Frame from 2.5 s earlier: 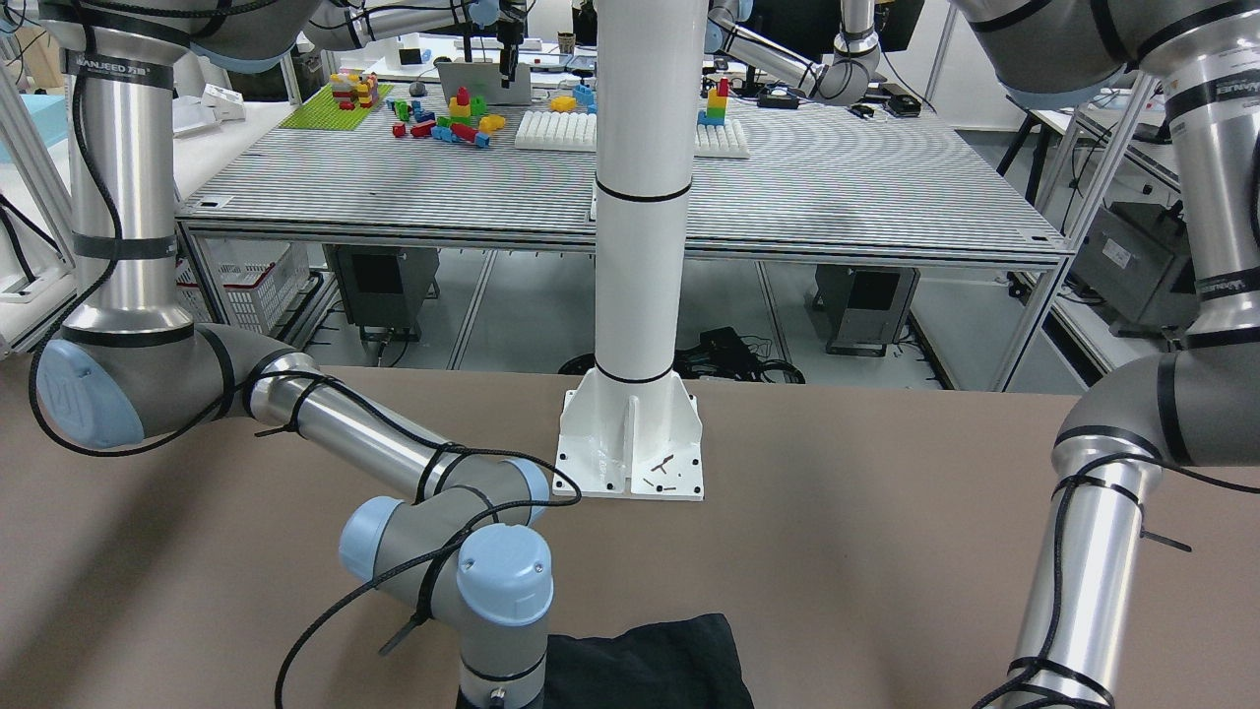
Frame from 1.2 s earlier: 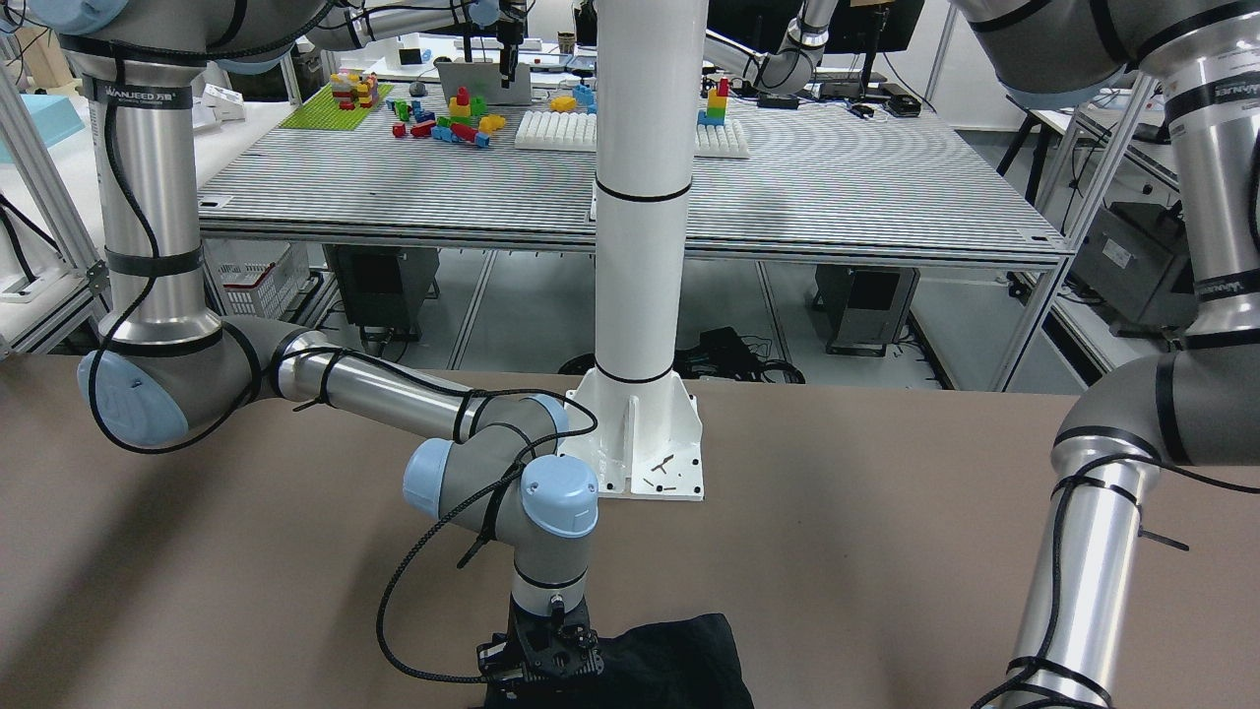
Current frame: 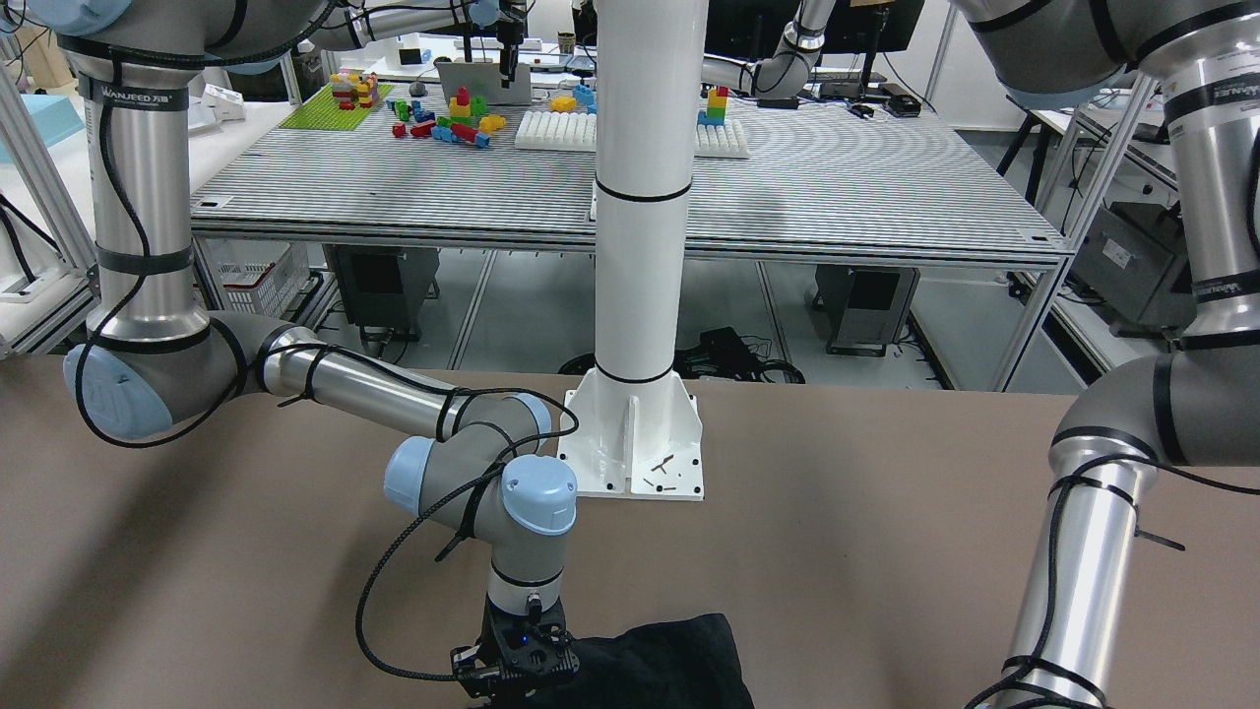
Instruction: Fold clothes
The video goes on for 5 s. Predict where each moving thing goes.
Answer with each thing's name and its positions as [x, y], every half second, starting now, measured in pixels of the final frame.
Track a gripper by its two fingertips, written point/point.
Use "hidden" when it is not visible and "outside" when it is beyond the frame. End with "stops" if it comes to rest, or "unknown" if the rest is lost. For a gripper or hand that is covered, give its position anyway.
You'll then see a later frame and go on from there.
black garment: [618, 676] [618, 676] [617, 674] [606, 662] [595, 649] [588, 642] stops
left gripper: [486, 707]/[549, 695] [491, 702]/[538, 692] [496, 693]/[527, 685] [496, 645]/[519, 641] [496, 597]/[511, 596] [489, 580]/[512, 580] [475, 599]/[526, 599] [459, 620]/[538, 620] [437, 679]/[515, 682] outside outside

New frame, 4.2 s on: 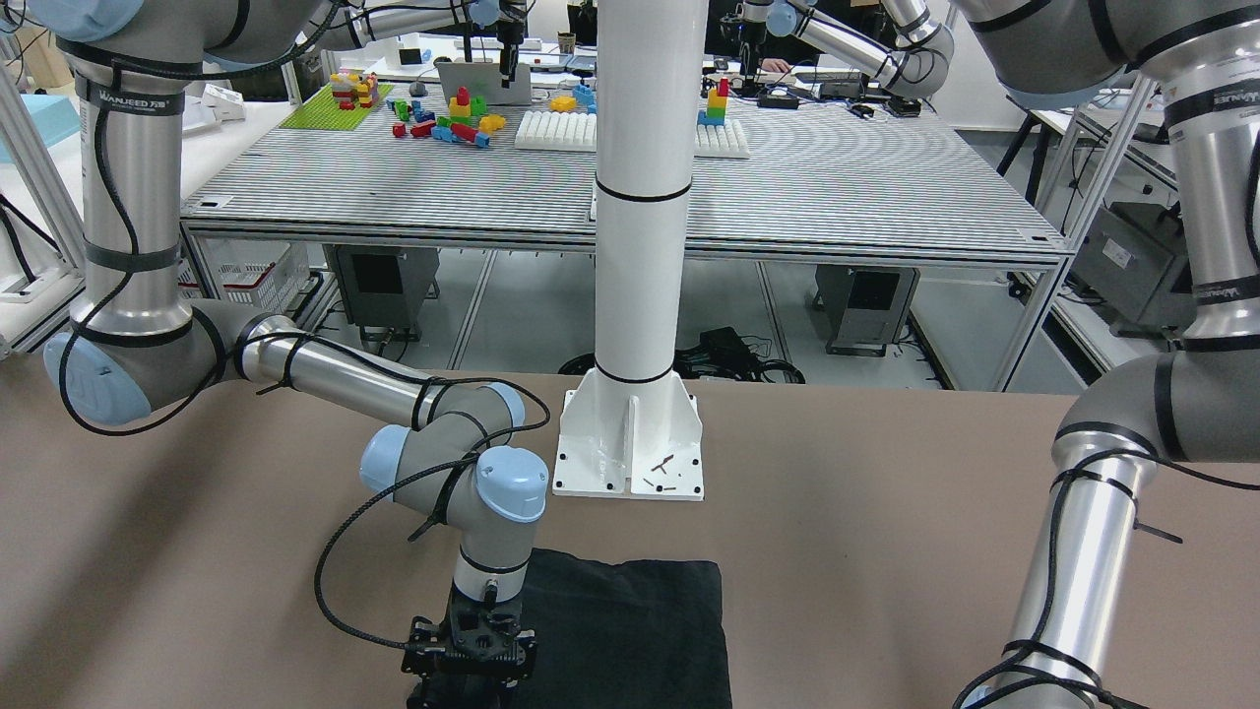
left gripper: [429, 701]/[506, 705] outside outside outside outside outside outside outside outside outside [463, 687]/[506, 703]

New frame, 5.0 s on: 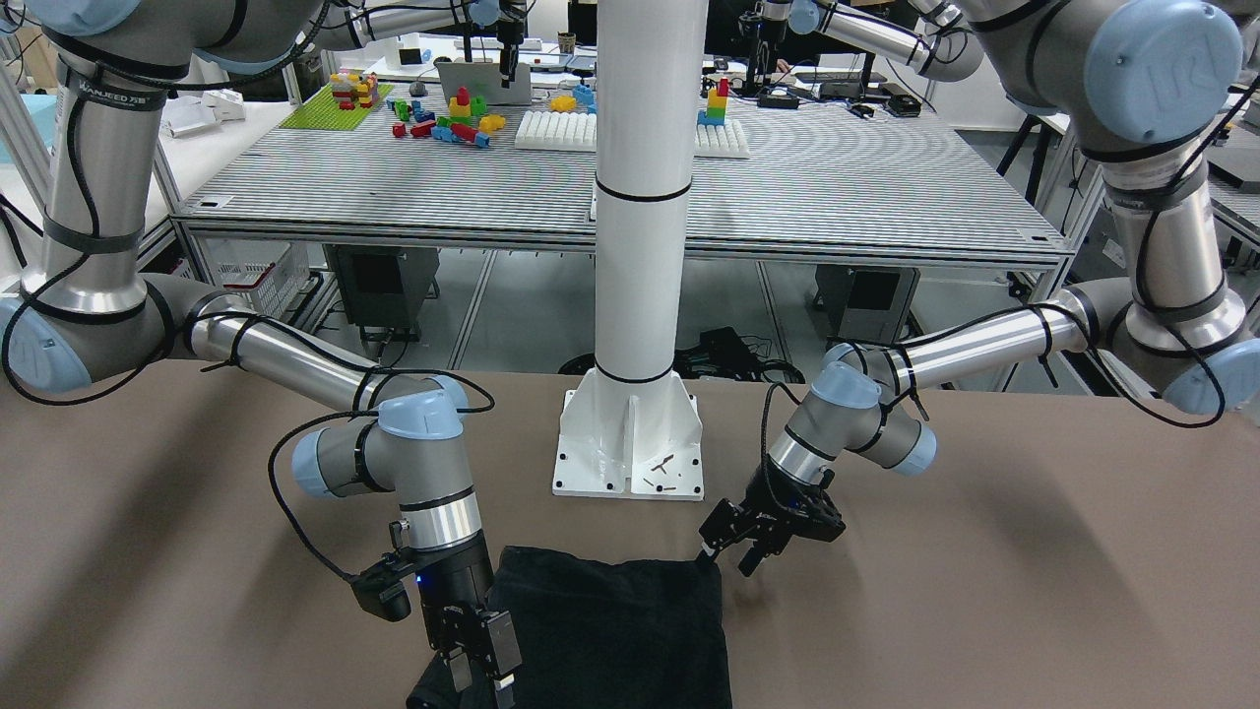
left gripper: [463, 687]/[506, 703] [459, 685]/[501, 702] [457, 683]/[498, 701] [457, 683]/[498, 701] [456, 683]/[498, 701] [454, 682]/[495, 701] [450, 673]/[492, 691] [446, 655]/[488, 671] [441, 637]/[484, 651] [446, 612]/[486, 625] [459, 601]/[493, 612]
right gripper: [701, 561]/[744, 573] [689, 561]/[731, 575] [684, 562]/[721, 576] [693, 565]/[715, 575] stops

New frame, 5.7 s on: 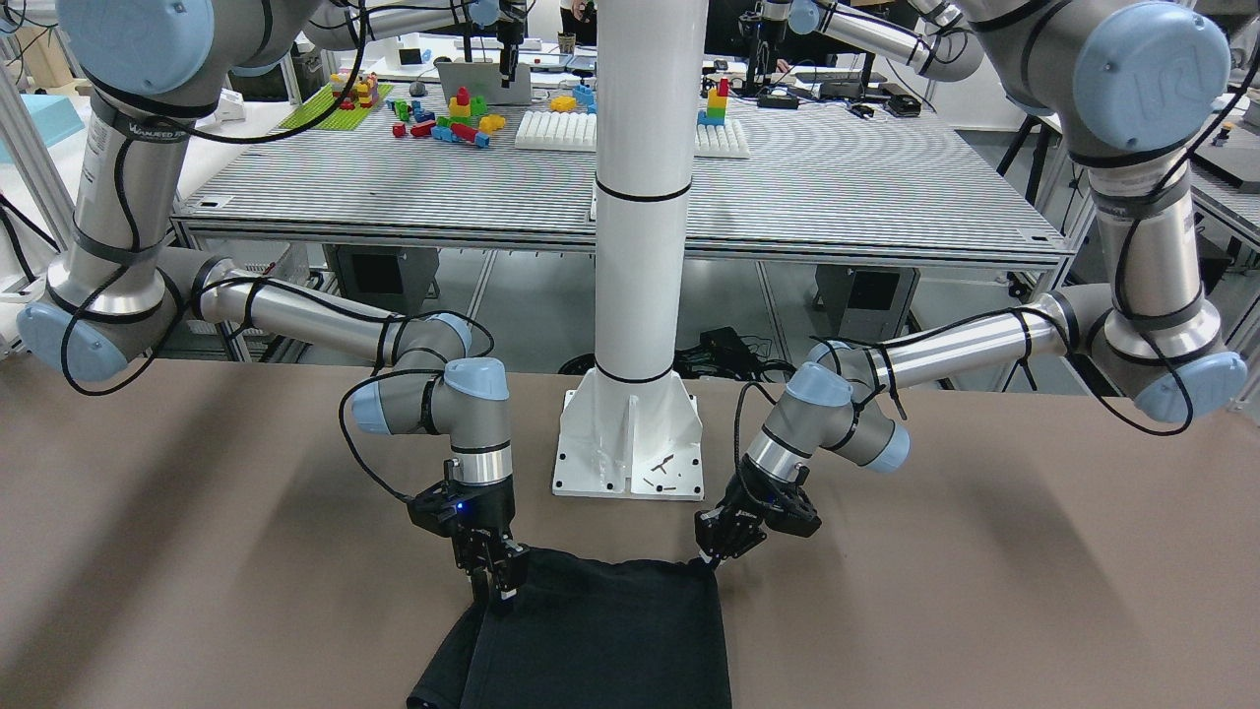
black garment: [587, 640] [587, 639] [587, 638] [587, 635] [593, 621] [604, 602] [602, 619] [596, 650] [590, 678] [582, 682] [575, 687]
left gripper: [482, 599]/[504, 607] [487, 597]/[503, 602] [491, 595]/[502, 597] [496, 588]/[506, 590] [505, 561]/[516, 563] [517, 525]/[528, 526] [505, 569]/[518, 570] [486, 641]/[500, 642] [469, 705]/[485, 707] [474, 705]/[491, 707] [479, 705]/[498, 707]
right gripper: [705, 561]/[713, 565] [702, 559]/[710, 563] [699, 558]/[707, 562] [696, 545]/[704, 549] [704, 526]/[713, 529] [719, 504]/[728, 508] outside outside outside outside outside

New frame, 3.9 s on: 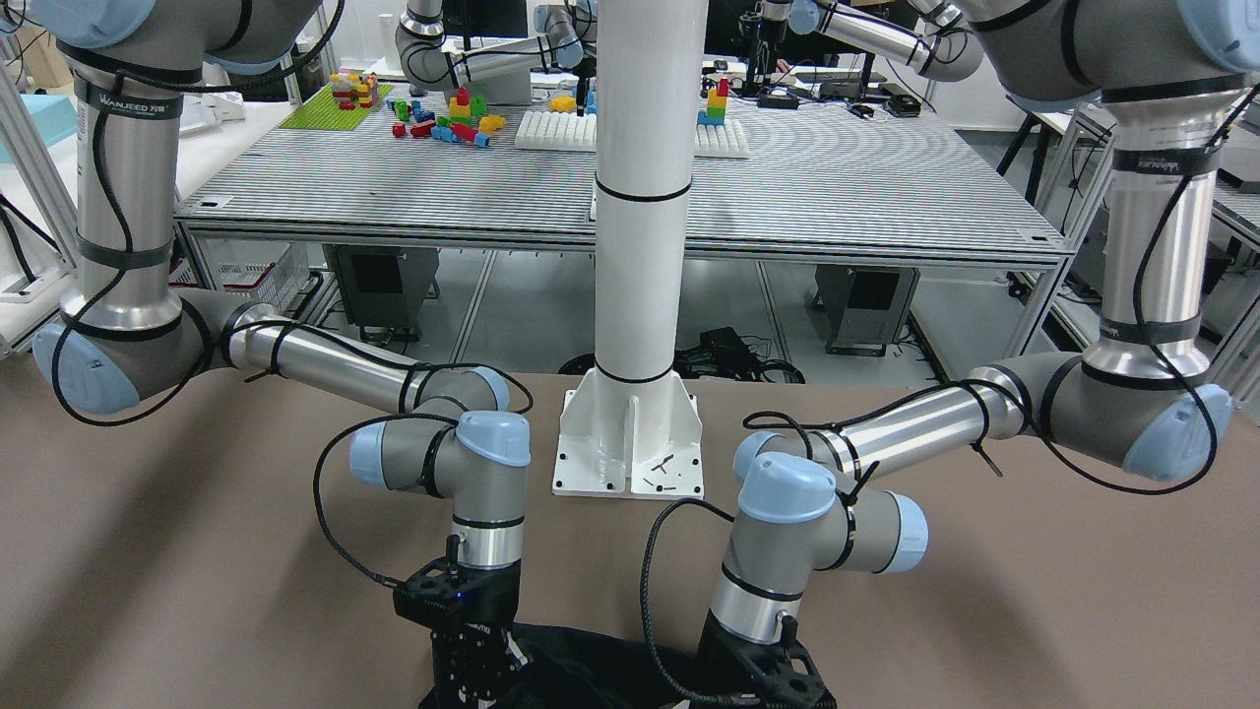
black garment: [591, 678] [583, 682] [575, 686] [568, 691] [567, 691] [567, 691] [567, 691] [567, 691] [564, 692] [535, 694] [505, 697]

